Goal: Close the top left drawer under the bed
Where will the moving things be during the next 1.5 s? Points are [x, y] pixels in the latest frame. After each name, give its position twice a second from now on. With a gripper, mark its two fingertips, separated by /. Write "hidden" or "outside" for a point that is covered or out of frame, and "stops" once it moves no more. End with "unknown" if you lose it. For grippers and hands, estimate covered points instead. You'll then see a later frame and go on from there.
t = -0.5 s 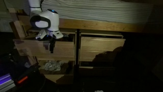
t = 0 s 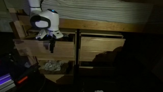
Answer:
light wooden drawer: [46, 46] [48, 44] [51, 41] [53, 39]
black robot gripper: [51, 53]/[52, 53] [57, 47]/[58, 47] [64, 39]/[65, 39] [66, 38]/[68, 38]

